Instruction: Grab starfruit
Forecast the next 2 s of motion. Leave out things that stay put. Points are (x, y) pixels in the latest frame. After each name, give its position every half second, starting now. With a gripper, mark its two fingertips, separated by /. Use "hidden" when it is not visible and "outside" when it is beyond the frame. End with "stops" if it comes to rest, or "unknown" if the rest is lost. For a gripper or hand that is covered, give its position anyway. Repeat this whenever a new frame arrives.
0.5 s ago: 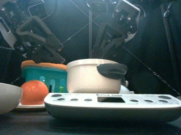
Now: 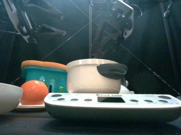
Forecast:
left gripper: (63, 17)/(66, 33) (58, 48)/(56, 55) (53, 67)/(50, 70) (54, 77)/(48, 80) (58, 85)/(50, 87)
right gripper: (92, 56)/(95, 57) (98, 63)/(101, 65) (104, 69)/(107, 70) stops

